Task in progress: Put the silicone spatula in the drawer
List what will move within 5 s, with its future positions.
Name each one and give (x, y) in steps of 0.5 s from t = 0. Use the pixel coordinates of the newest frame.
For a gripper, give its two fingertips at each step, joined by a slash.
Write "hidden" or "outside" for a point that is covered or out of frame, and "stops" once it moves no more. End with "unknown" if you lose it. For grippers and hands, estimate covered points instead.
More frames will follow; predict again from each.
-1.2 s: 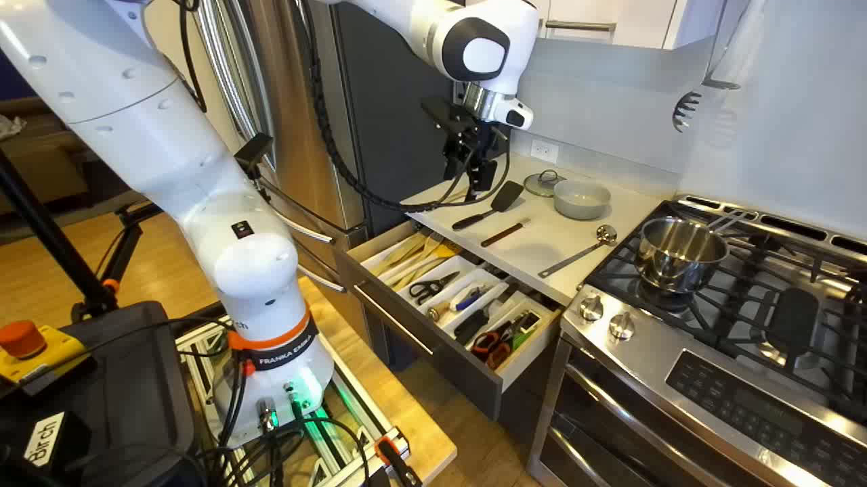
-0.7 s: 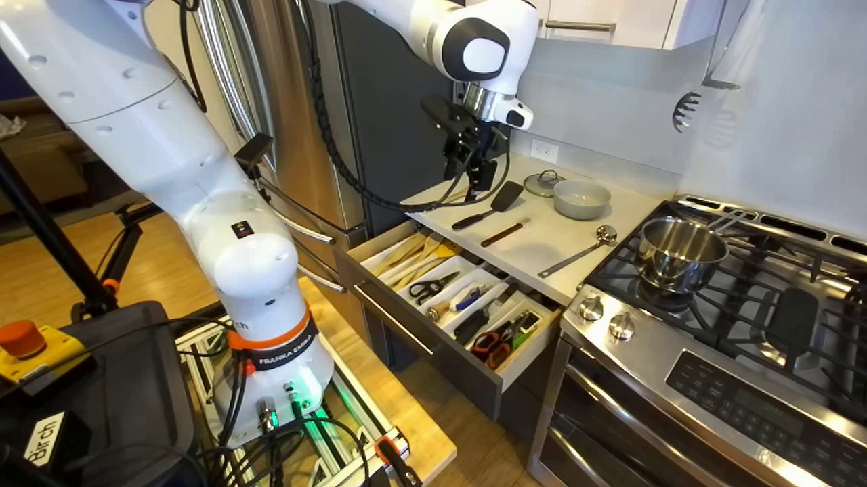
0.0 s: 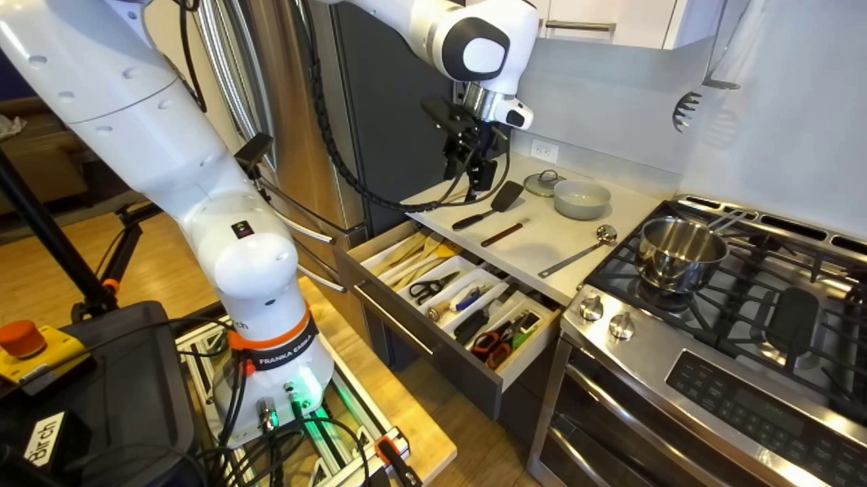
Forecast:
dark red silicone spatula: (505, 231) (505, 231) (505, 231) (505, 231) (505, 231) (505, 231) (505, 231) (505, 231) (503, 224) (473, 230) (438, 237)
gripper: (470, 203)/(449, 182) (475, 216)/(453, 198) (507, 242)/(483, 229) (518, 242)/(495, 230) (519, 241)/(495, 228) (523, 233)/(500, 221) (515, 234)/(494, 224) (512, 237)/(502, 232) (507, 228)/(501, 225) (481, 215)/(475, 213) (439, 239)/(433, 235)

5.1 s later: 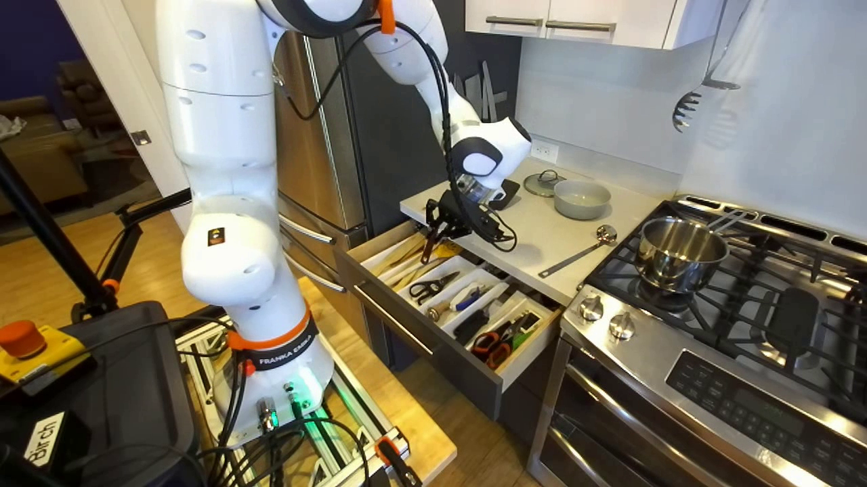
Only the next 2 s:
dark red silicone spatula: (433, 238) (420, 256) (439, 274) (467, 292) (484, 303)
gripper: (435, 243)/(429, 239) (418, 263)/(412, 258) (426, 294)/(422, 288) (471, 312)/(465, 307) (488, 308)/(483, 305)

